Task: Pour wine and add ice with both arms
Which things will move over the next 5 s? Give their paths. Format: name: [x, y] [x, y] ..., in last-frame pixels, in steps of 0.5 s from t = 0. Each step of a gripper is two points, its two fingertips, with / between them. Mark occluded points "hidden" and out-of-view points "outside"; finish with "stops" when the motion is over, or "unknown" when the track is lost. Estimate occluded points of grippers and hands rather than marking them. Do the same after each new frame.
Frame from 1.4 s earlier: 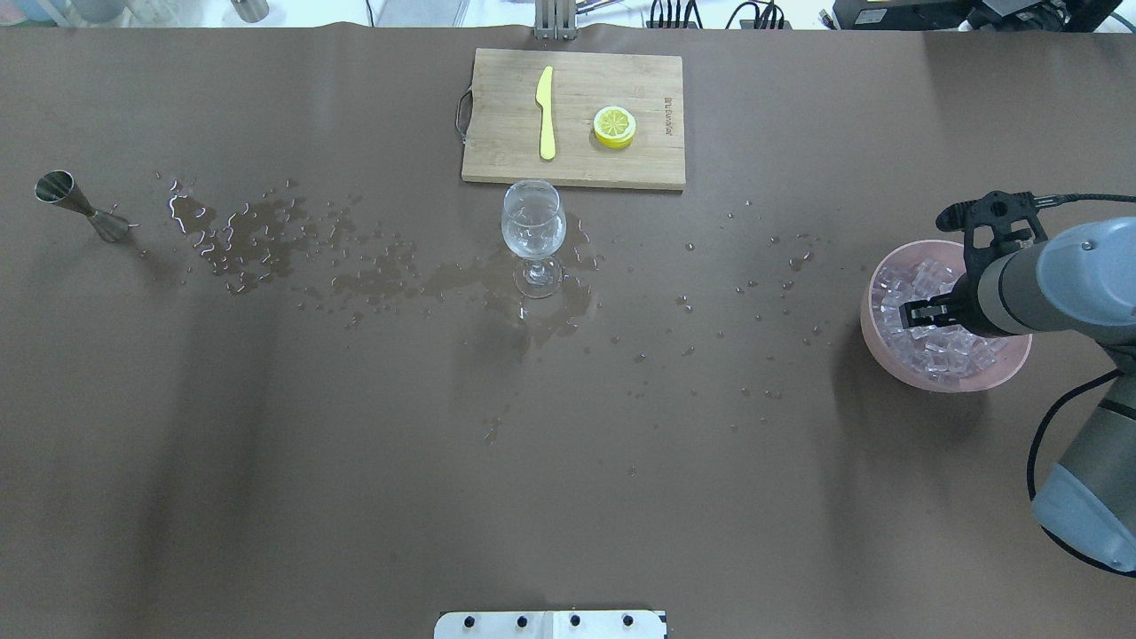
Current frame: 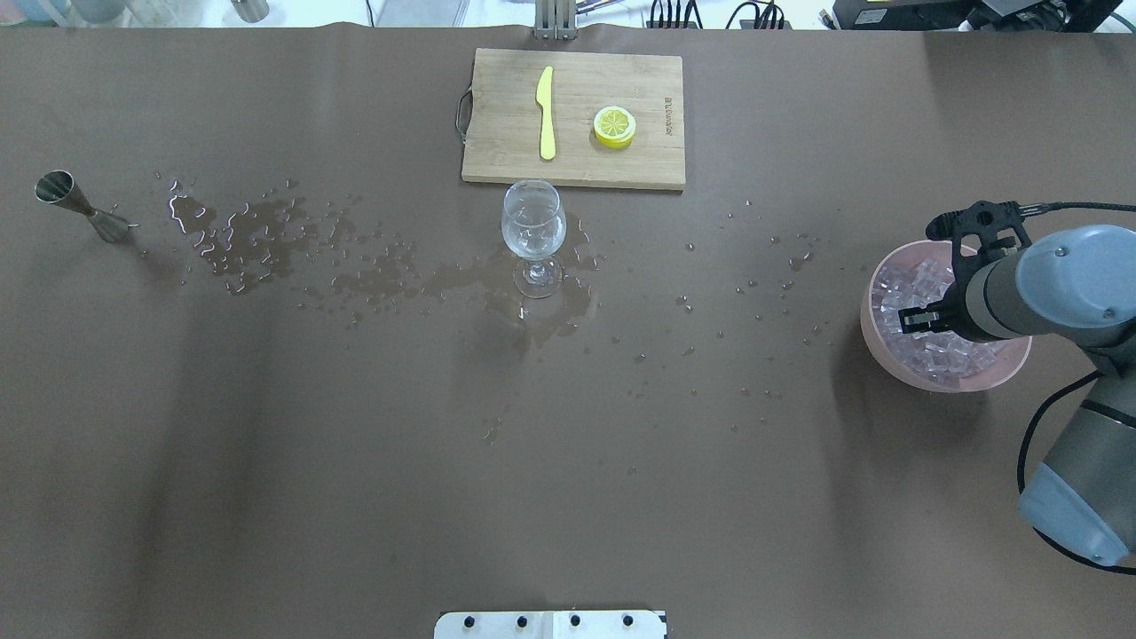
clear ice cube: [907, 334] [904, 308] [901, 282] [898, 256] [726, 221] [639, 225] [540, 206] [531, 208] [531, 211] [533, 227] [533, 230]
robot's right gripper: [916, 326]/[957, 319] [913, 322]/[946, 317] [922, 306]/[944, 303] [894, 249]/[916, 246] [716, 208]/[738, 205] [608, 213]/[630, 211] [541, 198]/[564, 197] [527, 201]/[551, 199] [524, 200]/[550, 197] [507, 186]/[578, 179] [606, 131]/[685, 120]

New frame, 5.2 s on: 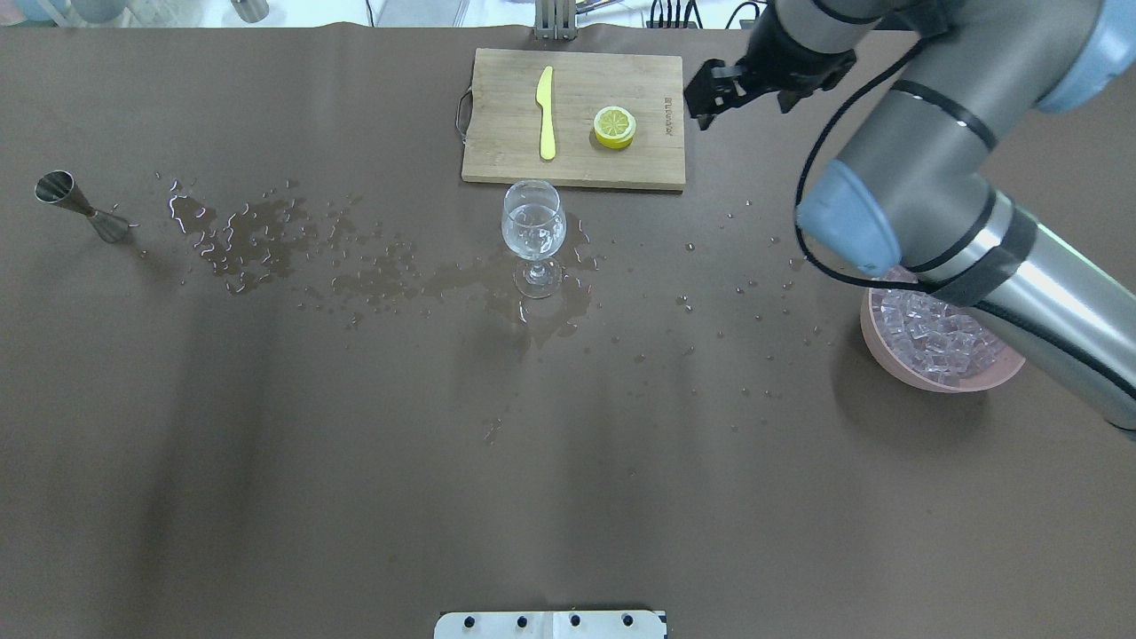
robot's right gripper: [702, 124]/[777, 108] [943, 149]/[1008, 114] outside outside outside outside outside outside outside outside outside

